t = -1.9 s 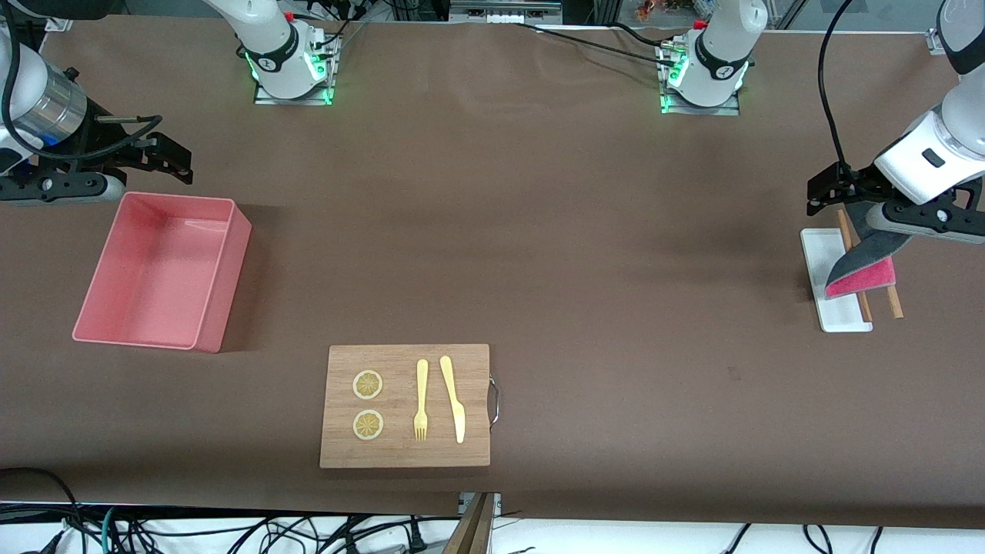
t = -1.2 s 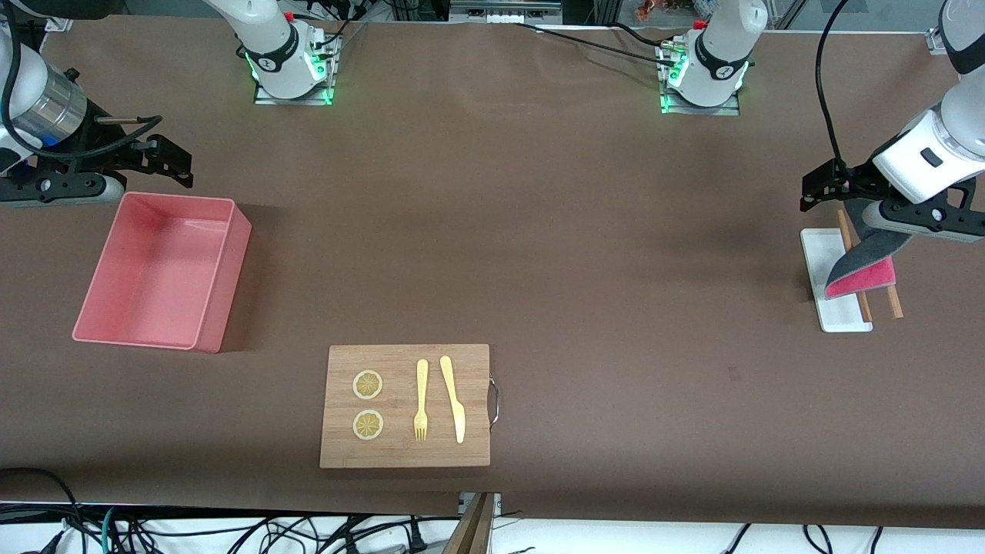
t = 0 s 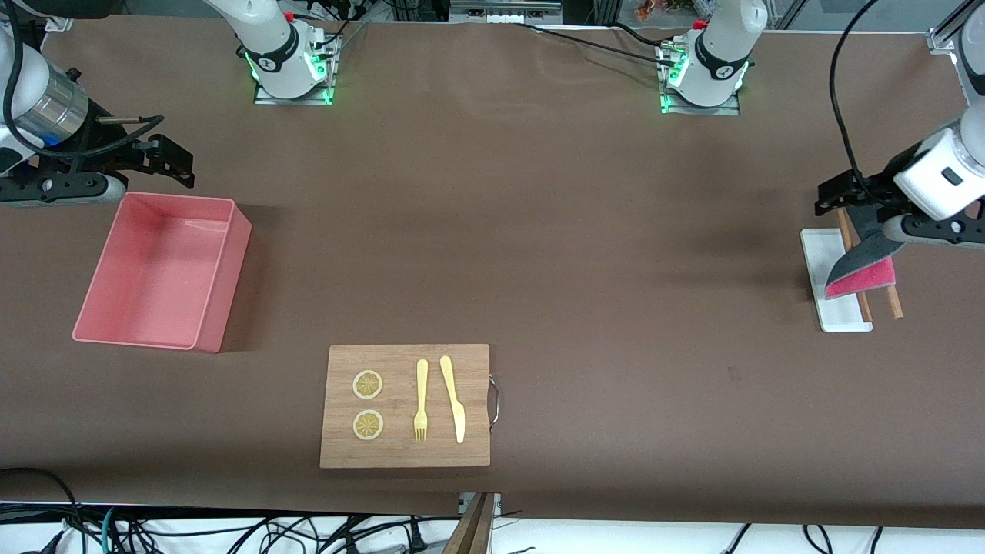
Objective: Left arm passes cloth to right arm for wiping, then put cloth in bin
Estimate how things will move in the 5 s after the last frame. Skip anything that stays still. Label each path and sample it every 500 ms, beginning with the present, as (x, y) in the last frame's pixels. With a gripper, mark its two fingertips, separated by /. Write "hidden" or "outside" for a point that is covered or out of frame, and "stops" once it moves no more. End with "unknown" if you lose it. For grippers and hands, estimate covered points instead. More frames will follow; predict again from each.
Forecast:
grey and pink cloth: (867, 242) (867, 242) (867, 242) (867, 242) (867, 242) (878, 244) (771, 237) (687, 240) (609, 244) (533, 249) (539, 254)
robot's left gripper: (818, 210)/(876, 216) (875, 218)/(928, 219) (900, 226)/(948, 230) (893, 227)/(926, 232) (901, 227)/(905, 228) (893, 214)/(894, 214) (820, 192)/(821, 192) (702, 188)/(702, 189) (569, 211)/(569, 211) (537, 212)/(538, 212) (538, 213)/(539, 213)
robot's right gripper: (129, 187)/(189, 183) (130, 187)/(190, 184) (131, 187)/(191, 183) (128, 188)/(189, 183) (147, 177)/(205, 154) (203, 209)/(236, 163) (294, 242)/(306, 192) (387, 268)/(392, 219) (460, 270)/(467, 222) (508, 267)/(517, 220) (522, 263)/(533, 217)

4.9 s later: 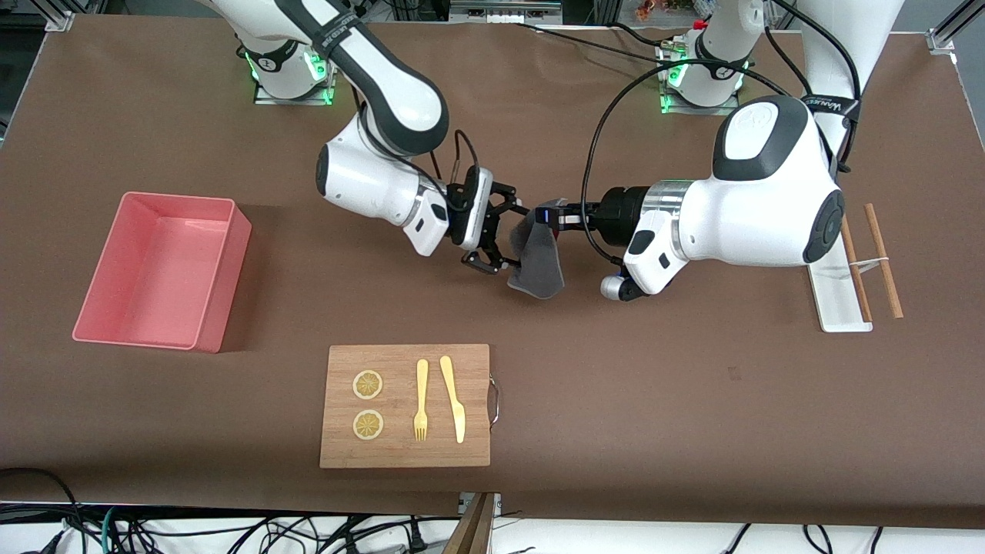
grey and pink cloth: (537, 254) (548, 252) (536, 259) (518, 265) (470, 260) (386, 266) (328, 257) (307, 265) (296, 283) (343, 281) (395, 278)
robot's left gripper: (538, 213)/(539, 213) (538, 213)/(539, 212) (537, 212)/(538, 212) (532, 217)/(551, 212) (555, 217)/(599, 209) (617, 210)/(669, 212) (684, 214)/(742, 225) (753, 225)/(814, 239) (782, 206)/(846, 219) (782, 194)/(843, 204) (782, 194)/(843, 204)
robot's right gripper: (518, 264)/(528, 217) (538, 271)/(548, 229) (542, 264)/(543, 260) (520, 274)/(521, 273) (483, 257)/(483, 256) (377, 272)/(378, 271) (308, 243)/(309, 243) (294, 244)/(294, 244) (295, 271)/(296, 271) (336, 273)/(337, 273) (408, 262)/(409, 262)

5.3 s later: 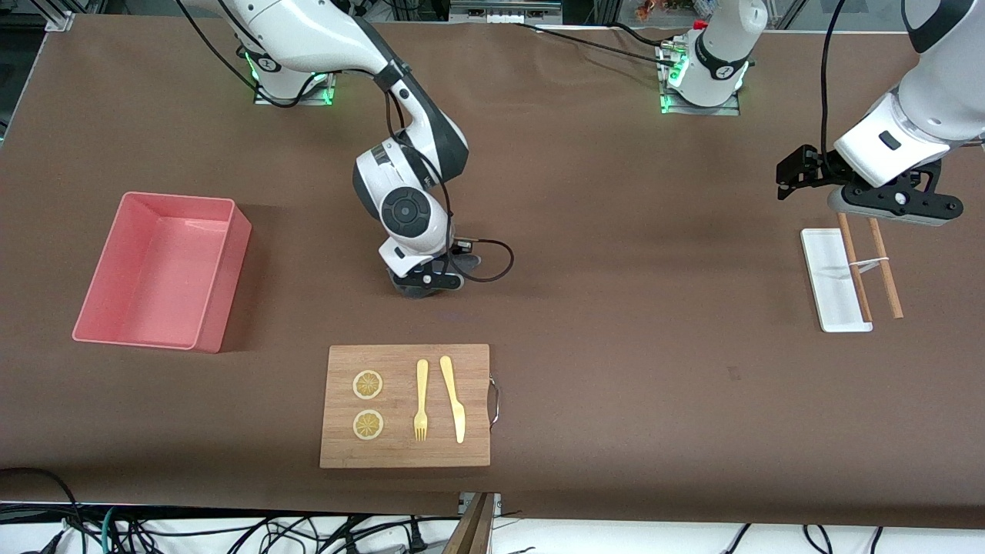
grey and pink cloth: (428, 275) (417, 278) (361, 286) (293, 289) (216, 276) (162, 265) (151, 255) (167, 260) (184, 265) stops
robot's right gripper: (444, 251)/(445, 251) (410, 263)/(411, 263) (342, 275)/(343, 275) (271, 279)/(272, 279) (213, 269)/(214, 269) (121, 234)/(123, 234) (136, 233)/(140, 232) (119, 244)/(157, 231) (124, 226)/(175, 206) (123, 182)/(179, 164) (149, 163)/(205, 151)

